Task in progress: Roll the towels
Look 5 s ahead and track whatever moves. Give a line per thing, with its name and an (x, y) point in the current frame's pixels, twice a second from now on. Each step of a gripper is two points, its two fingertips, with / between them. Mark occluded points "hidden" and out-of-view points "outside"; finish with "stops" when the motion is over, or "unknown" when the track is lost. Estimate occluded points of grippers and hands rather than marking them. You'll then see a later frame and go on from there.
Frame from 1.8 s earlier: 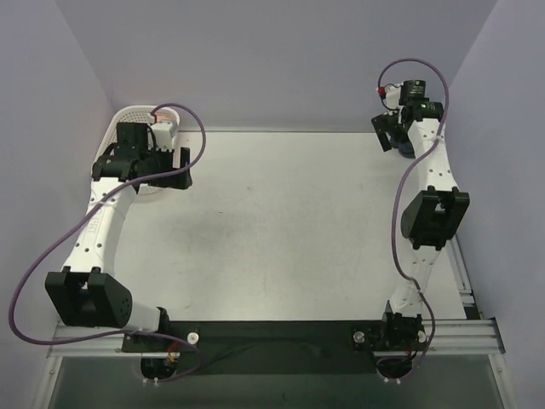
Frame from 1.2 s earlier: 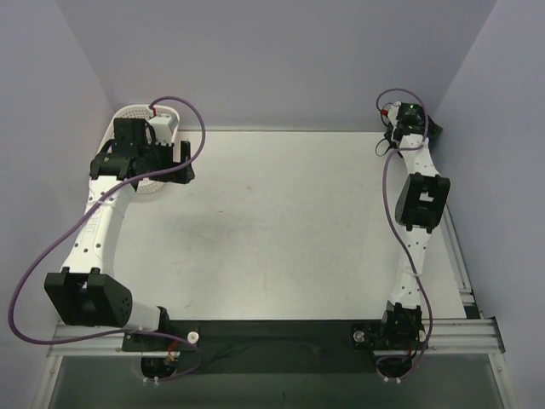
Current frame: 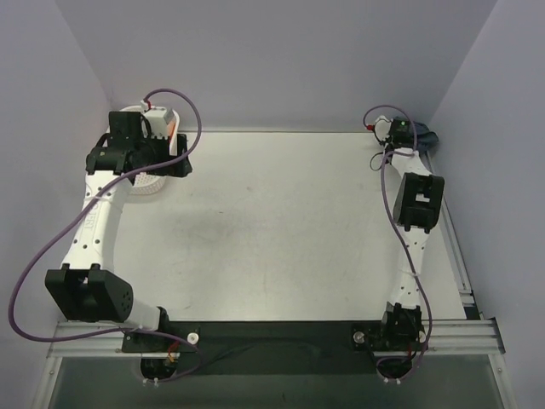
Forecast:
dark blue towel: (416, 137) (416, 137) (416, 137) (416, 137) (406, 140) (363, 161) (308, 212) (307, 214) (307, 216) (310, 217) (312, 218)
robot's left gripper: (163, 165)/(191, 168) (163, 162)/(188, 164) (163, 161)/(188, 163) (160, 168)/(186, 169) (161, 169)/(186, 171) (163, 168)/(188, 171) (175, 193)/(196, 197) (223, 186)/(237, 193) (253, 166)/(268, 174) (266, 179)/(278, 188) (249, 196)/(249, 196)
robot's right gripper: (406, 147)/(408, 146) (359, 135)/(361, 133) (393, 156)/(417, 138) (388, 151)/(409, 132) (396, 148)/(398, 145) (338, 153)/(341, 150) (290, 236)/(304, 227) (330, 199)/(345, 196) (338, 201)/(353, 198) (348, 212)/(351, 212) (364, 226)/(366, 226)

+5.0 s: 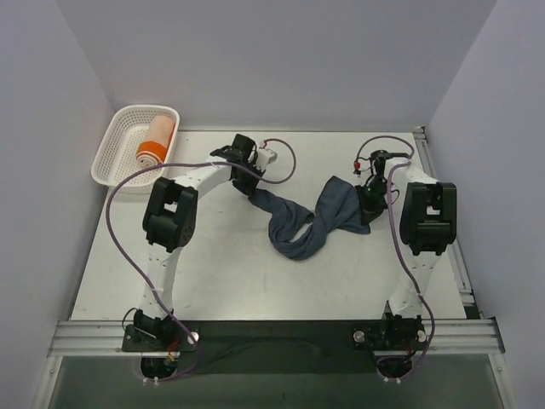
dark blue towel: (313, 217) (300, 229) (288, 228) (281, 225) (283, 226) (284, 227) (286, 228) (291, 229) (291, 217) (291, 205) (294, 209)
robot's left gripper: (252, 195)/(252, 195) (192, 219)/(192, 219) (180, 184)/(180, 184) (182, 196)/(182, 196) (177, 190)/(192, 195) (207, 232)/(214, 246) (209, 244)/(211, 251) (197, 220)/(197, 220) (183, 200)/(183, 200) (192, 152)/(192, 152) (195, 171)/(195, 171)
robot's right gripper: (362, 224)/(364, 224) (374, 245)/(376, 245) (390, 235)/(393, 235) (383, 230)/(386, 230) (380, 231)/(382, 231) (378, 231)/(380, 231) (378, 232)/(380, 231) (384, 233)/(387, 233) (389, 234)/(392, 234) (391, 236)/(393, 235) (369, 272)/(372, 270)

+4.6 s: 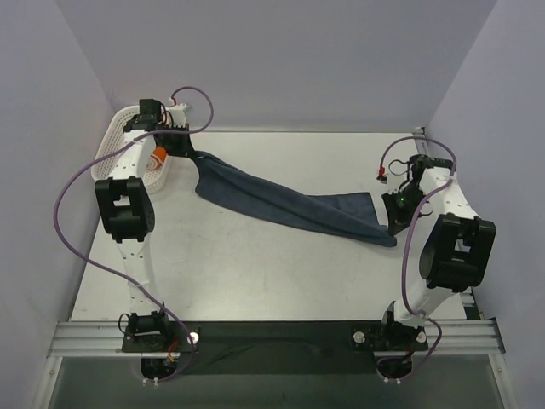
dark blue towel: (291, 203) (295, 211) (297, 222) (299, 229) (299, 228) (292, 195) (295, 161) (294, 182) (293, 242) (291, 244) (293, 239)
robot's left gripper: (196, 155)/(196, 155) (194, 174)/(194, 174) (193, 179)/(193, 179) (195, 182)/(195, 182) (193, 176)/(193, 176) (190, 163)/(190, 163) (169, 124)/(169, 124) (166, 160)/(166, 160) (172, 202)/(172, 202) (182, 202)/(182, 202) (171, 188)/(171, 188)
robot's right gripper: (390, 234)/(393, 233) (367, 271)/(375, 266) (366, 214)/(377, 211) (365, 226)/(374, 224) (371, 229)/(373, 229) (390, 185)/(392, 184) (420, 135)/(423, 135) (424, 166)/(427, 166) (419, 199)/(422, 199) (400, 195)/(402, 194) (416, 184)/(419, 184)

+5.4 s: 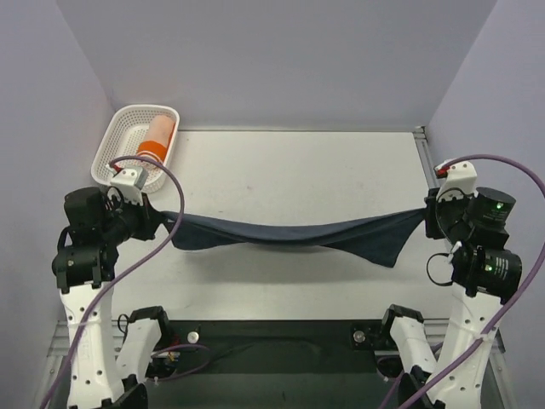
dark blue towel: (295, 235) (290, 256) (287, 237) (285, 234) (284, 225) (284, 223) (284, 223) (289, 231) stops
robot's left gripper: (163, 214)/(163, 214) (162, 219)/(162, 219) (179, 209)/(179, 209) (185, 196)/(185, 196) (189, 178)/(203, 174) (180, 189)/(189, 192) (188, 241)/(193, 245) (188, 261)/(192, 266) (190, 215)/(197, 222) (202, 207)/(205, 208) (198, 187)/(202, 188)
robot's right gripper: (425, 211)/(429, 210) (412, 207)/(415, 207) (395, 201)/(397, 201) (389, 197)/(391, 197) (380, 185)/(397, 184) (381, 223)/(390, 220) (370, 261)/(374, 258) (387, 269)/(391, 266) (373, 232)/(382, 225) (340, 247)/(344, 244) (341, 261)/(344, 258)

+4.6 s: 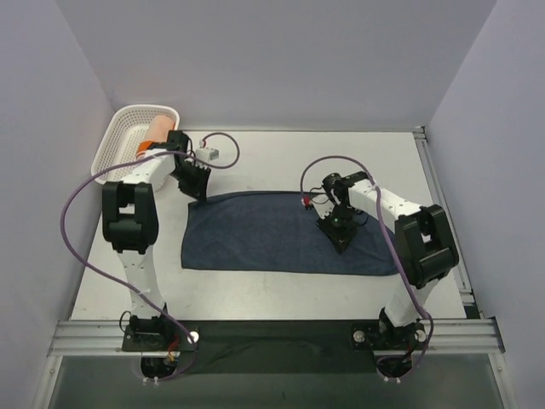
robot's left gripper: (203, 201)/(205, 202) (196, 187)/(200, 188) (198, 202)/(201, 203) (201, 194)/(205, 195) (195, 187)/(202, 187) (190, 195)/(202, 195) (194, 197)/(207, 196) (199, 193)/(211, 190) (198, 181)/(206, 179) (192, 181)/(201, 182) (190, 244)/(194, 247)
robot's right gripper: (339, 253)/(343, 249) (340, 261)/(344, 257) (327, 258)/(330, 255) (322, 268)/(325, 265) (322, 269)/(325, 265) (322, 268)/(325, 265) (321, 268)/(324, 264) (322, 269)/(325, 265) (323, 268)/(326, 265) (343, 241)/(349, 237) (393, 274)/(396, 273)

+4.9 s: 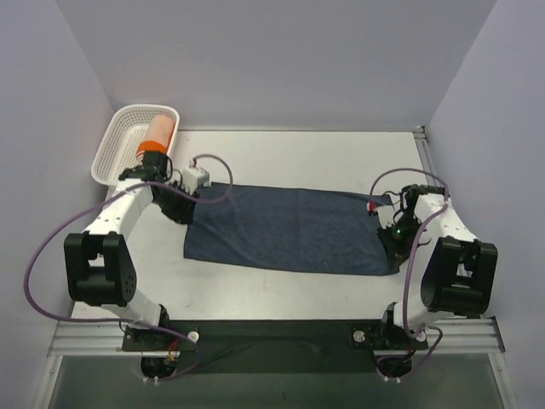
robot's left gripper: (188, 219)/(192, 223) (187, 248)/(190, 252) (188, 247)/(191, 251) (189, 249)/(193, 253) (187, 253)/(190, 256) (178, 259)/(180, 262) (171, 260)/(179, 270) (180, 199)/(192, 209) (187, 193)/(197, 197) stops
robot's right gripper: (390, 269)/(393, 268) (393, 269)/(395, 268) (390, 259)/(392, 259) (393, 273)/(395, 272) (395, 276)/(399, 275) (395, 275)/(399, 273) (388, 266)/(399, 260) (386, 200)/(402, 194) (380, 198)/(392, 195) (377, 199)/(386, 198) (375, 199)/(382, 198)

